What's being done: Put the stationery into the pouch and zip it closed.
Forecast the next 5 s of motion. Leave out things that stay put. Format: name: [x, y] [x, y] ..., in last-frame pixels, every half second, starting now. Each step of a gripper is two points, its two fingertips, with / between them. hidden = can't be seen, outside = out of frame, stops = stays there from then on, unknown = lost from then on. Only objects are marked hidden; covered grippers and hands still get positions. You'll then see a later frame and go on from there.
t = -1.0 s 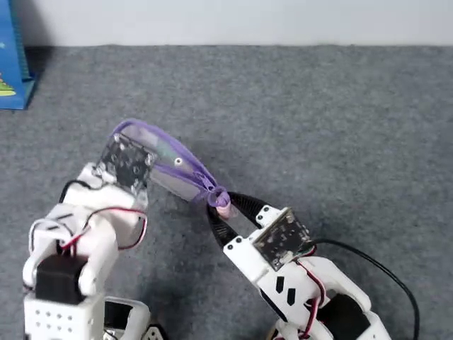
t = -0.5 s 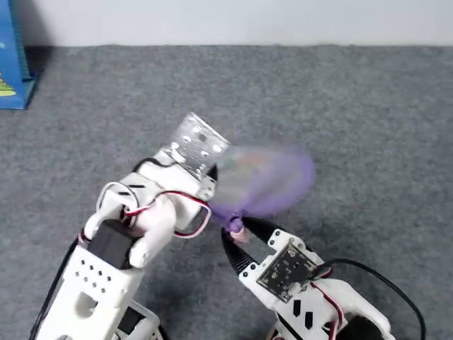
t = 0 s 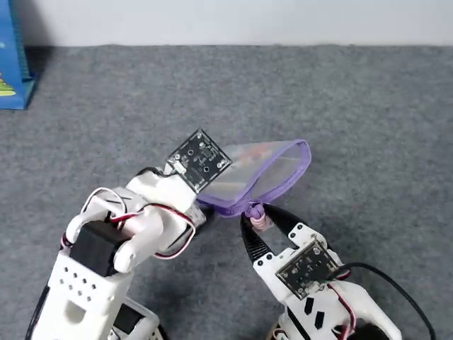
purple-edged mesh zipper pouch: [249, 177] [248, 177] [248, 176] [246, 173] [238, 171] [234, 169] [233, 175] [232, 182] [216, 174] [179, 159] [154, 171]
left gripper: [193, 180]/[215, 209] [216, 191]/[242, 236] [225, 188]/[247, 218] [229, 193]/[238, 202] [215, 196]/[223, 203] [208, 196]/[216, 203] [202, 201]/[210, 209] [198, 207]/[205, 214] [178, 201]/[190, 206] [130, 178]/[163, 178] [101, 173]/[137, 171]
right gripper: [243, 212]/[258, 204] [243, 212]/[258, 204] [243, 211]/[258, 203] [247, 204]/[261, 198] [262, 179]/[274, 175] [271, 167]/[282, 164] [291, 149]/[301, 145] [303, 142]/[312, 137] [295, 155]/[315, 141] [247, 178]/[300, 158] [242, 182]/[295, 165]

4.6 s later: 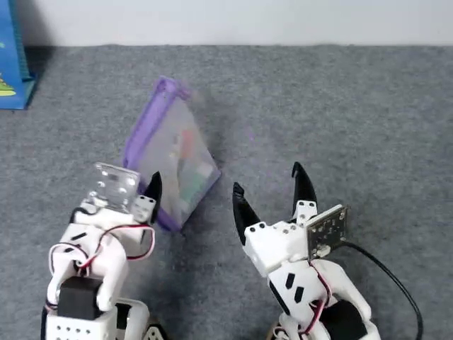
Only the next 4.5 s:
purple-edged mesh zipper pouch: [171, 156] [149, 175] [128, 194] [124, 198] stops
left gripper: [119, 172]/[158, 171] [96, 173]/[131, 171] [73, 173]/[105, 171] [89, 189]/[93, 190] [110, 213]/[115, 214] [121, 224]/[126, 225] stops
right gripper: [236, 183]/[297, 162] [244, 182]/[295, 165] [252, 181]/[293, 168] [272, 188]/[278, 186] [289, 206]/[293, 204] [281, 222]/[285, 219] [280, 232]/[284, 229] [279, 238]/[283, 235] stops

